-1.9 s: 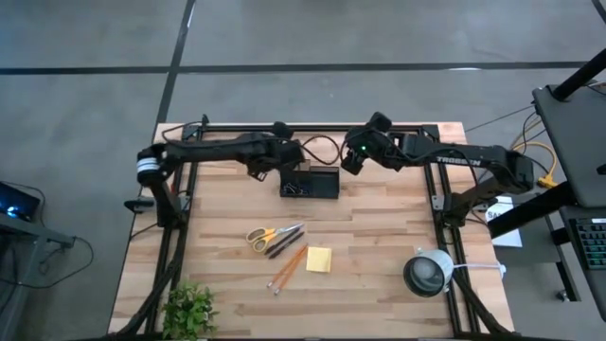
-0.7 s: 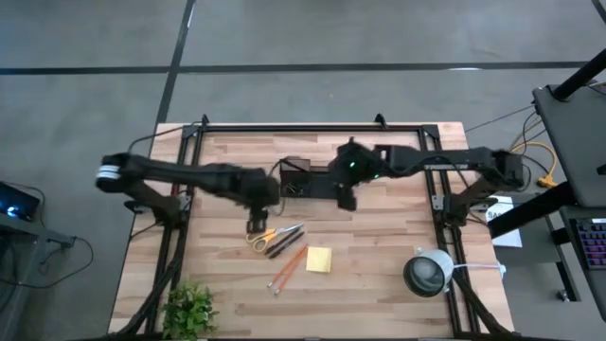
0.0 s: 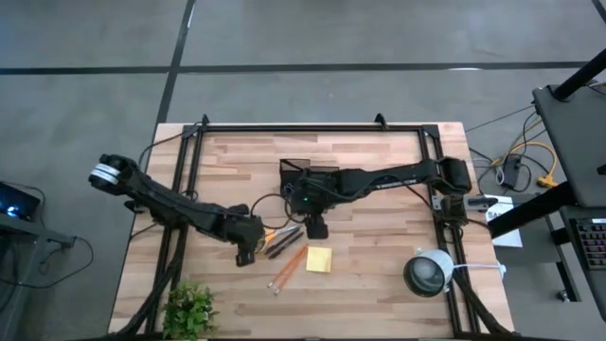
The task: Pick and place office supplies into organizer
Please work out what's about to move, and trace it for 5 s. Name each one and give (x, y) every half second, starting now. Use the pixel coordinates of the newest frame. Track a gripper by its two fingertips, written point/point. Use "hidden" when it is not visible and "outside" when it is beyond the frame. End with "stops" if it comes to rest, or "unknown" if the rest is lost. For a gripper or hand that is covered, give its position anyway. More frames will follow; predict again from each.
yellow-handled scissors: (270, 236) (271, 239) (271, 242) hidden (266, 168) (277, 151) (284, 153) stops
robot's left gripper: (257, 235)/(258, 245) (259, 237)/(261, 247) (261, 239)/(262, 243) (254, 214)/(254, 218) (251, 149)/(251, 153) (270, 137)/(267, 139) (278, 138)/(273, 143) (261, 160)/(262, 168) (254, 222)/(256, 231) (253, 238)/(255, 246) (255, 240)/(257, 248)
robot's right gripper: (301, 222)/(300, 210) (303, 219)/(301, 207) (307, 220)/(306, 209) (305, 210)/(305, 197) (325, 156)/(333, 144) (347, 149)/(357, 139) (346, 150)/(355, 140) (336, 187)/(340, 175) (308, 234)/(308, 222) (305, 256)/(305, 244) (303, 252)/(303, 245)

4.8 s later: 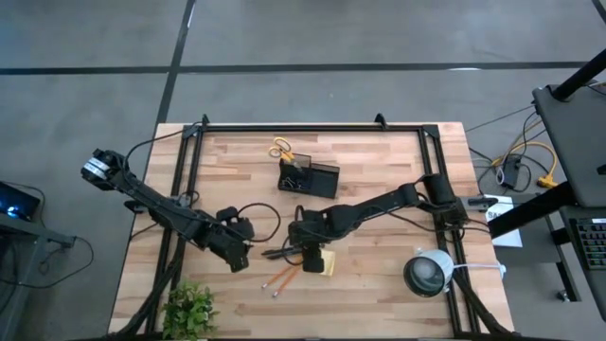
robot's left gripper: (252, 238)/(254, 246) (258, 243)/(259, 250) (260, 244)/(262, 251) (265, 250)/(267, 257) (266, 250)/(268, 257) (267, 250)/(269, 258) (268, 241)/(269, 249) (265, 248)/(266, 256) (265, 243)/(266, 251) (266, 242)/(267, 249) (268, 243)/(268, 244)

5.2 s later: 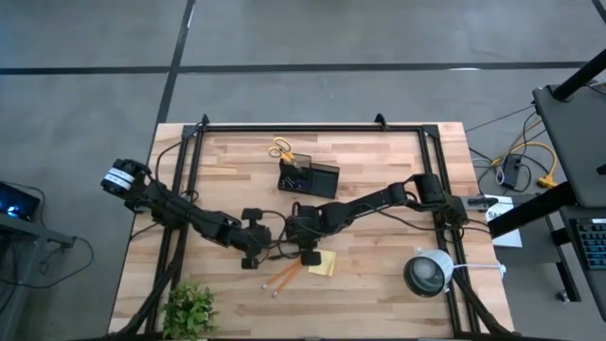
black pen: (278, 242) (281, 227) (282, 194) hidden hidden hidden (297, 168) stops
yellow sticky note pad: (322, 262) (322, 262) (322, 262) (322, 262) (322, 262) (322, 262) (322, 262) (323, 264) (326, 266) (329, 269) (331, 272)
robot's left gripper: (268, 240)/(268, 241) (272, 224)/(272, 224) (269, 183)/(269, 183) (269, 139)/(269, 139) (283, 148)/(282, 149) (292, 155)/(288, 158) (280, 165)/(279, 176) (270, 215)/(273, 225) (265, 229)/(269, 238) (267, 239)/(270, 248) (265, 242)/(268, 252)
robot's right gripper: (299, 241)/(299, 239) (307, 237)/(307, 234) (330, 238)/(331, 235) (340, 239)/(342, 236) (339, 237)/(341, 234) (334, 233)/(336, 230) (316, 254)/(317, 251) (306, 251)/(306, 248) (308, 254)/(308, 251) (307, 250)/(307, 250) (304, 246)/(304, 246)

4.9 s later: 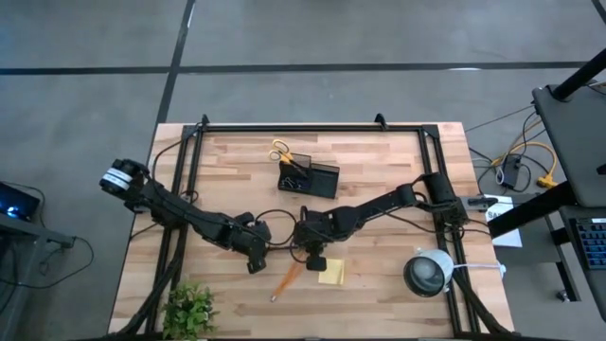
black pen: (284, 247) (283, 243) (282, 240) (282, 240) (282, 240) (281, 239) (281, 239) (281, 239) (281, 239) (281, 236) (280, 221)
robot's left gripper: (265, 242)/(268, 252) (264, 242)/(266, 251) (262, 241)/(265, 250) (263, 240)/(266, 249) (264, 239)/(266, 249) (264, 239)/(267, 248) (265, 239)/(267, 248) (268, 232)/(269, 242) (269, 235)/(269, 246) (270, 237)/(270, 239) (262, 218)/(261, 219)
robot's right gripper: (304, 246)/(304, 246) (302, 244)/(302, 244) (309, 241)/(309, 238) (309, 244)/(309, 238) (305, 242)/(305, 239) (303, 243)/(303, 240) (302, 240)/(302, 240) (304, 239)/(304, 239) (302, 239)/(302, 239) (299, 239)/(299, 239) (304, 238)/(305, 232)

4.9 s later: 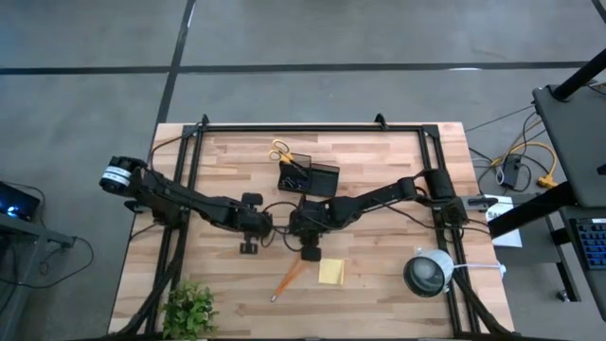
black pen: (278, 227) (288, 193) (296, 166) hidden hidden hidden (300, 170) stops
orange pencil: (287, 276) (287, 276) (287, 276) (287, 276) (287, 276) (287, 276) (287, 276) (286, 275) (284, 274) (279, 266) (268, 248)
orange pencil: (292, 279) (292, 279) (292, 279) (292, 279) (292, 279) (292, 279) (292, 279) (291, 279) (289, 277) (287, 273) (283, 265)
robot's left gripper: (264, 225)/(264, 226) (266, 168)/(266, 170) (272, 137)/(271, 138) (287, 152)/(286, 153) (293, 152)/(288, 157) (268, 175)/(267, 186) (274, 247)/(275, 251) (286, 281)/(286, 281) (289, 295)/(289, 295) (268, 277)/(268, 277) (253, 252)/(253, 252)
robot's right gripper: (299, 240)/(299, 234) (332, 225)/(334, 218) (342, 229)/(344, 224) (342, 228)/(344, 224) (343, 227)/(345, 224) (334, 251)/(332, 245) (322, 262)/(321, 261) (319, 266)/(319, 266) (313, 260)/(313, 260) (313, 259)/(313, 259) (299, 248)/(299, 248)

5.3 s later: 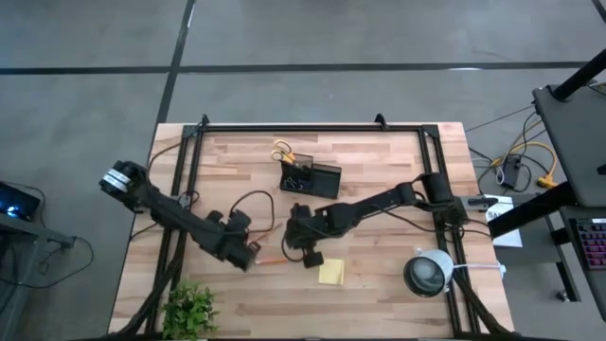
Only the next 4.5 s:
robot's left gripper: (244, 233)/(244, 233) (246, 233)/(246, 233) (256, 240)/(256, 240) (262, 245)/(262, 245) (265, 257)/(265, 257) stops
robot's right gripper: (293, 242)/(293, 242) (280, 221)/(280, 221) (308, 238)/(308, 238) (311, 262)/(311, 262) (308, 259)/(308, 259) (309, 257)/(309, 257) (309, 254)/(309, 254) (300, 243)/(300, 243) (294, 222)/(294, 222) (294, 229)/(292, 226)

